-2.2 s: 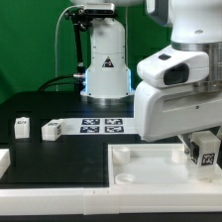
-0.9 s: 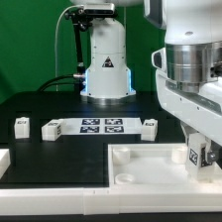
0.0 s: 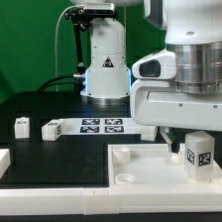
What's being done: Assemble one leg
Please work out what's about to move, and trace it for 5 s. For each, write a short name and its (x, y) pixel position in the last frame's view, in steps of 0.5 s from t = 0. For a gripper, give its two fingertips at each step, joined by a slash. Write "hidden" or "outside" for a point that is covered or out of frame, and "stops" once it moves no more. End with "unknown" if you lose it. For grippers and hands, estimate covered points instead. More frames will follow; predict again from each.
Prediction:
gripper: (180, 153)/outside (180, 157)/outside (187, 158)/(213, 152) (190, 156)/(209, 154) (189, 153)/(208, 158) (193, 151)/(204, 159) (190, 148)/(211, 164) (185, 150)/outside (181, 155)/outside (186, 157)/(214, 153) (190, 156)/(210, 155)

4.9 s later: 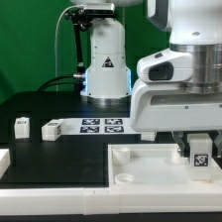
gripper: (190, 156)/(210, 154) (190, 154)/(208, 158) (196, 152)/(206, 160) (195, 150)/(208, 163) (186, 150)/outside (178, 156)/outside (178, 158)/outside (191, 156)/(211, 158) (193, 154)/(208, 160) (197, 153)/(203, 162) (190, 150)/(213, 166)

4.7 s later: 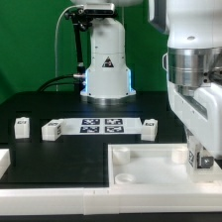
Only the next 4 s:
white square tabletop: (164, 169) (164, 169) (164, 169) (164, 169) (163, 168) (163, 168) (164, 169) (164, 166) (164, 163)
gripper: (196, 153)/(204, 162) (188, 150)/(220, 165) (179, 154)/outside (176, 159)/(219, 156) (180, 160)/(213, 156) (187, 158)/(207, 158) (190, 155)/(207, 161) (197, 153)/(204, 162) (201, 152)/(200, 161)

